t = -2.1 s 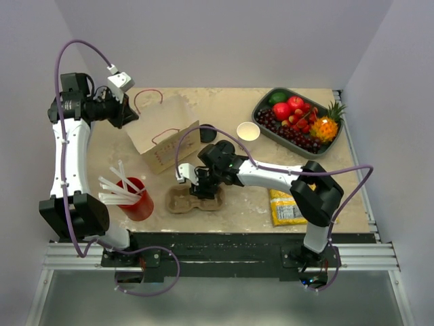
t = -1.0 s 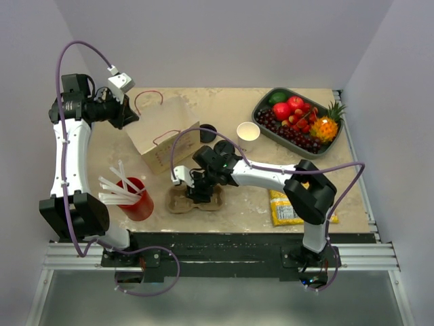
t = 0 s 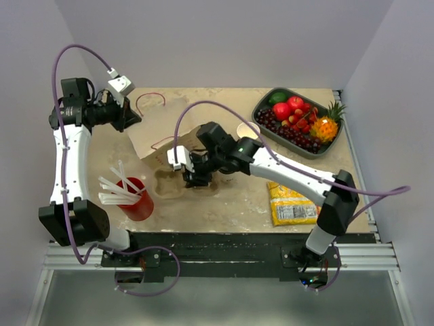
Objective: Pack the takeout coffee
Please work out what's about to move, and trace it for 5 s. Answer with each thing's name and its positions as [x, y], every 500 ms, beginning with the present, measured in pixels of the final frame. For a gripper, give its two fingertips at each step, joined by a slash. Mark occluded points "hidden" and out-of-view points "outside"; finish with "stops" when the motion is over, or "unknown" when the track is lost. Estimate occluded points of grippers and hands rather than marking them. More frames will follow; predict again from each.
brown pulp cup carrier: [185, 183] [181, 158] [176, 136] [163, 138] [157, 154] [157, 164] [158, 164] [160, 165] [163, 165] [167, 173] [165, 176]
paper bag with pink handles: [165, 136] [168, 139] [170, 143] [173, 149] [175, 152] [176, 152] [176, 153] [176, 157] [176, 160] [177, 168] [177, 172]
robot's left gripper: [141, 118]/[141, 118] [145, 118]/[145, 118] [146, 126]/[146, 126] [148, 133]/[148, 133] [149, 134]/[149, 135] [149, 135]/[149, 136] [150, 137]/[150, 137] [150, 142]/[150, 142] [150, 143]/[150, 143] [153, 151]/[153, 152] [153, 155]/[153, 156]
robot's right gripper: [186, 186]/[185, 178] [193, 170]/[191, 159] [180, 140]/[180, 128] [166, 146]/[164, 134] [160, 163]/[156, 152] [158, 168]/[154, 157] [161, 165]/[158, 154] [158, 162]/[155, 151] [164, 168]/[161, 158] [173, 178]/[168, 169] [169, 182]/[164, 173]

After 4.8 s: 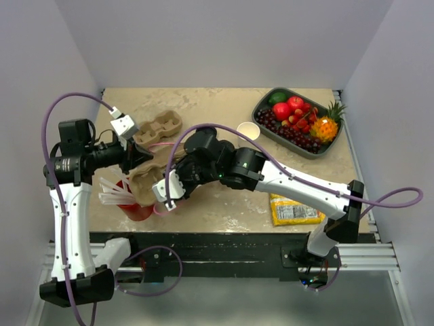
brown pulp cup carrier: [163, 176] [169, 177] [175, 176] [176, 175] [174, 175] [172, 175] [173, 173] [176, 166] [179, 172] [181, 173] [183, 170]
paper bag with pink handles: [176, 172] [180, 174] [180, 174] [182, 175] [181, 174] [181, 174] [182, 176] [183, 177] [185, 174] stops
robot's left gripper: [153, 155]/[153, 155] [153, 156]/[153, 156] [153, 156]/[153, 156] [156, 158]/[157, 158] [158, 157]/[158, 157] [159, 158]/[159, 158] stops
robot's right gripper: [170, 180]/[165, 172] [176, 182]/[172, 173] [183, 182]/[179, 173] [183, 180]/[179, 171] [179, 181]/[174, 173] [178, 180]/[174, 171] [174, 183]/[170, 174] [178, 173]/[175, 163] [185, 180]/[181, 171] [187, 177]/[183, 169] [188, 176]/[183, 168]

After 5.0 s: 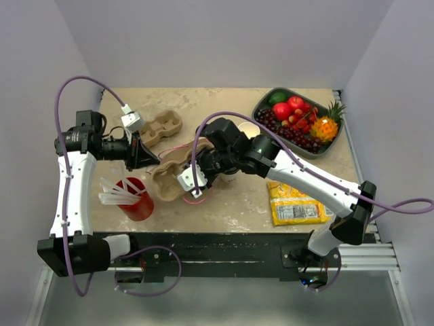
brown pulp cup carrier: [183, 170] [185, 172] [185, 170] [185, 168] [185, 167] [183, 166] [183, 166] [182, 168] [180, 171] [178, 176] [172, 175]
white coffee cup with black lid: [229, 169] [229, 169] [229, 169] [229, 169] [229, 169] [229, 169] [229, 169] [229, 169] [229, 169] [231, 169] [243, 171]
robot's left gripper: [160, 160]/[160, 161] [159, 159]/[159, 159] [158, 160]/[158, 160] [159, 160]/[159, 160] [162, 161]/[162, 161] [164, 163]/[164, 163] [163, 163]/[163, 163] [167, 163]/[167, 163] [169, 161]/[169, 162] [171, 153]/[171, 153] [172, 158]/[172, 158]
robot's right gripper: [188, 176]/[183, 168] [191, 177]/[186, 170] [192, 172]/[188, 164] [192, 172]/[187, 164] [191, 172]/[186, 164] [190, 170]/[184, 163] [192, 167]/[187, 160] [186, 174]/[181, 166] [184, 176]/[179, 168] [183, 182]/[178, 174] [178, 180]/[174, 171]

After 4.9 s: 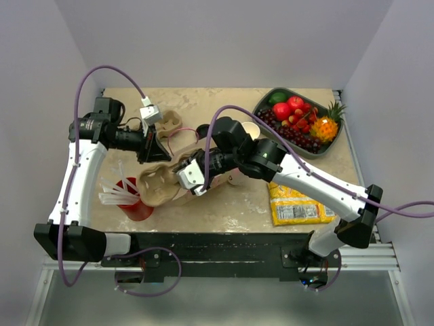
brown pulp cup carrier: [173, 175] [169, 170] [185, 148] [200, 140] [198, 152] [195, 160] [194, 162] [194, 166] [201, 178] [202, 182] [201, 184]
paper bag with pink handles: [193, 173] [193, 174] [190, 173] [189, 167] [193, 165] [195, 164] [197, 163] [197, 166] [201, 177] [201, 179] [201, 182]
white coffee cup with black lid: [241, 170] [256, 175] stops
robot's left gripper: [172, 157]/[172, 158] [169, 157]/[169, 157] [168, 158]/[168, 158] [167, 152]/[167, 152] [171, 148]/[171, 148] [173, 150]/[173, 150] [176, 152]/[176, 152] [177, 153]/[177, 153] [178, 160]/[179, 160] stops
robot's right gripper: [178, 180]/[174, 171] [171, 174]/[167, 164] [192, 146]/[189, 136] [212, 141]/[207, 133] [210, 158]/[203, 152] [201, 165]/[194, 159] [198, 168]/[192, 162] [200, 174]/[193, 167] [206, 183]/[201, 175] [200, 182]/[196, 175] [199, 190]/[194, 183]

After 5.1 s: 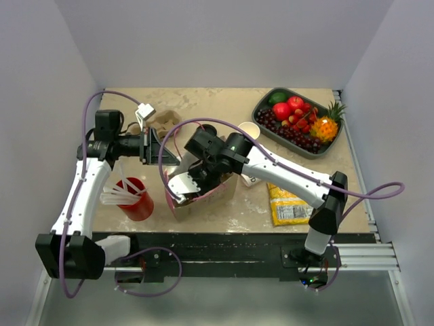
brown pulp cup carrier: [201, 185] hidden hidden hidden hidden hidden hidden [203, 207] [203, 207] [196, 199] [188, 189]
paper bag with pink handles: [201, 183] [200, 185] [201, 191] [202, 195] [202, 196] [202, 197] [202, 200] [202, 203] [202, 204] [196, 195] [188, 186]
robot's left gripper: [180, 161]/[180, 161] [174, 153]/[174, 153] [175, 156]/[175, 156] [174, 158]/[174, 159] [174, 157]/[174, 158] [172, 151]/[172, 152] [170, 149]/[170, 149] [171, 147]/[172, 149] [173, 148]/[176, 162] [183, 159]/[187, 170] [188, 158]/[188, 159]
robot's right gripper: [201, 191]/[195, 183] [201, 192]/[197, 185] [205, 203]/[201, 196] [208, 211]/[205, 204] [203, 211]/[200, 204] [206, 214]/[203, 207] [207, 213]/[200, 196] [205, 206]/[196, 185] [202, 191]/[195, 165] [208, 154]/[210, 124] [224, 116]/[237, 92]

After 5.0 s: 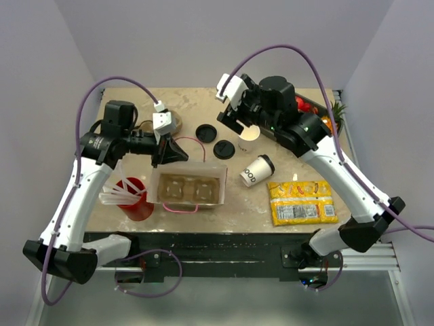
brown pulp cup carrier: [188, 188] [190, 177] [196, 175] [197, 175] [199, 178] [199, 179] [199, 179] hidden hidden hidden hidden
paper bag with pink handles: [188, 185] [196, 182] [201, 176] [199, 169] [197, 168] [197, 168] [196, 169] stops
robot's left gripper: [188, 157]/[188, 157] [187, 180]/[187, 181] [195, 160]/[196, 161] [184, 147]/[187, 151] [183, 149]/[186, 153] [182, 148]/[185, 153] [182, 148]/[185, 152] [175, 120]/[184, 136] [244, 109]/[248, 141] [255, 169]/[264, 190] [256, 160]/[268, 178]
robot's right gripper: [224, 116]/[238, 92] [225, 129]/[238, 108] [256, 118]/[266, 106] [261, 152]/[272, 144] [260, 158]/[272, 152] [261, 160]/[270, 156] [261, 164]/[272, 160] [263, 161]/[271, 155] [280, 125]/[295, 119] [287, 130]/[304, 127] [287, 135]/[304, 132]

